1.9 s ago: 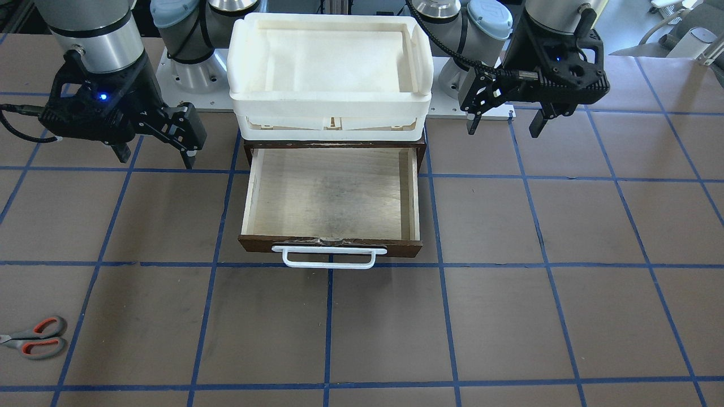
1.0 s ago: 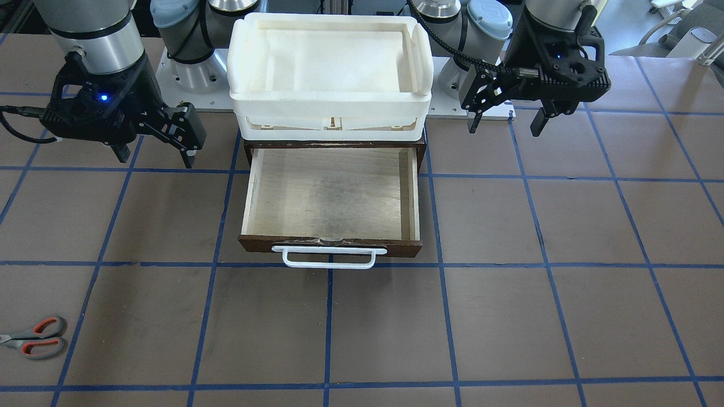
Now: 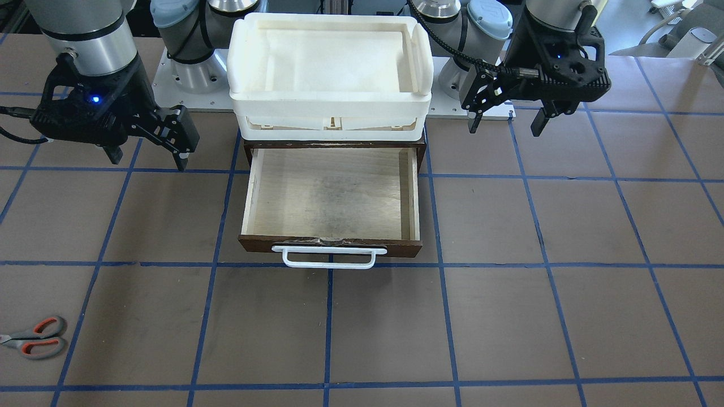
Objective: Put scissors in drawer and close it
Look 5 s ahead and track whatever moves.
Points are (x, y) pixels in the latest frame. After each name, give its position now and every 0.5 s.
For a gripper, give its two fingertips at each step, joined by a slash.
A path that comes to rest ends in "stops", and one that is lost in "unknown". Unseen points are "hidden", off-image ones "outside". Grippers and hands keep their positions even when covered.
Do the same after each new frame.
left gripper: (115, 162)/(181, 171) (91, 169)/(159, 171) (66, 176)/(138, 172) (49, 181)/(122, 172) outside outside outside outside outside (2, 357)/(2, 330) (2, 353)/(3, 332)

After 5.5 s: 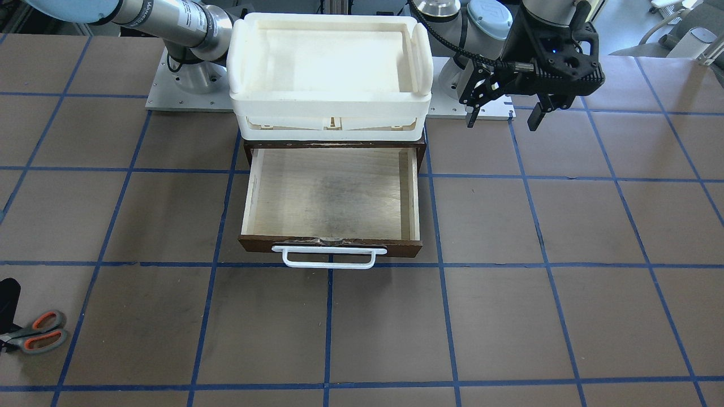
orange-handled scissors: (19, 335) (35, 310) (50, 286) (85, 260) (174, 233) (263, 206) (329, 187) (334, 191) (336, 198) (337, 205) (337, 211)
left gripper: (2, 348)/(3, 333) (16, 323)/(18, 309) (29, 298)/(32, 285) (64, 273)/(67, 259) (156, 247)/(159, 232) (249, 220)/(251, 204) (317, 203)/(320, 186) (323, 208)/(326, 191) (324, 217)/(329, 200) (304, 225)/(320, 207) (263, 229)/(296, 210)

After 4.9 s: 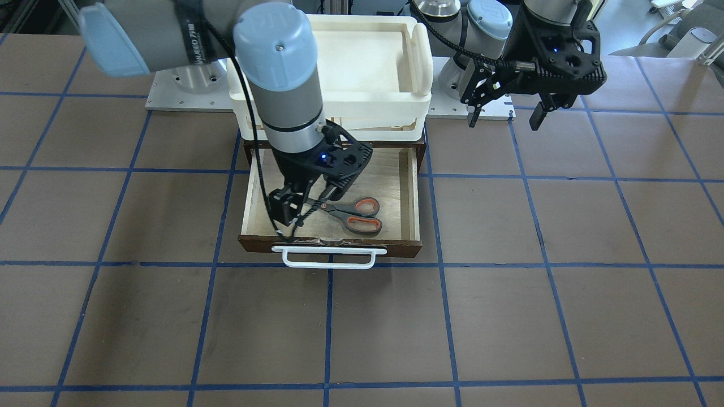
orange-handled scissors: (337, 211) (337, 211) (337, 211) (337, 211) (337, 211) (337, 211) (337, 211) (337, 211) (338, 206) (338, 201) (341, 193)
left gripper: (283, 232)/(310, 213) (177, 215)/(235, 198) (112, 190)/(185, 180) (93, 174)/(168, 170) (92, 171)/(167, 168) (92, 167)/(165, 166) (91, 162)/(165, 162) (91, 157)/(164, 158) (95, 149)/(166, 153) (100, 141)/(167, 149) (101, 138)/(167, 147)
right gripper: (472, 127)/(534, 129) (449, 166)/(514, 172) (410, 238)/(472, 243) (379, 286)/(436, 290) (362, 299)/(413, 304) (346, 313)/(391, 319) (343, 305)/(387, 310) (344, 292)/(388, 298) (348, 283)/(391, 289) (353, 273)/(395, 280) (359, 260)/(400, 267)

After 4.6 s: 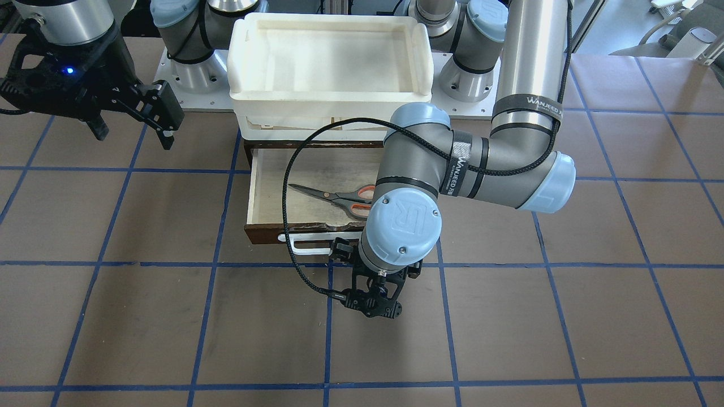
orange-handled scissors: (338, 200) (341, 190) (341, 185) (341, 180) (340, 177) (340, 177) (340, 177) (340, 177) (340, 175) (340, 173) (340, 166)
wooden drawer with white handle: (334, 194) (337, 188) (337, 184) (337, 181) (337, 179) (337, 179) (337, 177) (337, 176) (337, 175) (337, 173) (337, 168)
right gripper: (354, 270)/(396, 277) (360, 257)/(402, 264) (365, 248)/(407, 254) (371, 239)/(412, 246) (370, 236)/(412, 240) (362, 239)/(405, 239) (350, 232)/(393, 232) (342, 228)/(385, 228) (337, 222)/(380, 222) (331, 216)/(374, 216) (336, 207)/(379, 206)

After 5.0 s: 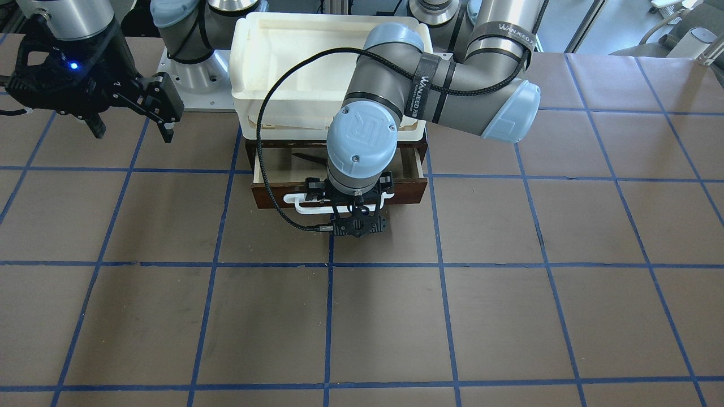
right gripper: (336, 206)/(379, 205) (338, 201)/(380, 199) (341, 195)/(382, 194) (343, 189)/(384, 188) (345, 183)/(385, 182) (342, 178)/(383, 177) (346, 177)/(391, 177) (350, 175)/(402, 179) (437, 149)/(498, 147) (472, 139)/(537, 137) (483, 130)/(549, 129)

